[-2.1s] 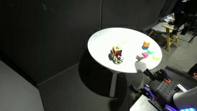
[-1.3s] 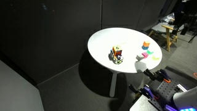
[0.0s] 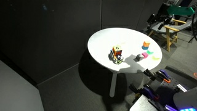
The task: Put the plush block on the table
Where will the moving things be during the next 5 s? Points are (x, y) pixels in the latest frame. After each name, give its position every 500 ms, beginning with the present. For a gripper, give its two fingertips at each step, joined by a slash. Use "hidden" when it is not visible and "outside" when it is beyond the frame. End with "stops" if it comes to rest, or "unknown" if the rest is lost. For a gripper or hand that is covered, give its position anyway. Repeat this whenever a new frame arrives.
gripper: (159, 30)/(148, 30) (149, 33)/(139, 33) (145, 35)/(134, 36) (145, 35)/(134, 36) (137, 37)/(127, 38) (131, 41)/(122, 43) (128, 45)/(120, 47) (125, 46)/(117, 48) (124, 46)/(116, 49) (124, 47)/(116, 50) (122, 47)/(115, 50)

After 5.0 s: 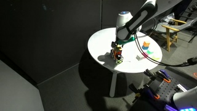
orange multicolored plush block: (117, 51) (118, 51) (118, 51) (119, 51) (123, 49) (127, 46) (131, 44) (132, 43) (132, 43) (131, 45) (130, 47)
gripper: (122, 47)/(115, 50) (123, 48)/(115, 50) (123, 48)/(115, 50) (122, 49)/(117, 50) (125, 46)/(122, 47) (130, 43)/(127, 44) (134, 42)/(131, 43) (134, 42)/(131, 42) (134, 41)/(132, 42) (133, 43)/(131, 44) (133, 44)/(130, 45)

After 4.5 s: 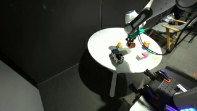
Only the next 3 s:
orange multicolored plush block: (131, 44) (130, 47) (129, 48) (129, 49) stops
gripper: (133, 43)/(131, 44) (133, 44)/(130, 45) (134, 41)/(128, 45) (133, 39)/(126, 43) (129, 38)/(122, 41) (125, 38)/(118, 42) (125, 38)/(118, 41)

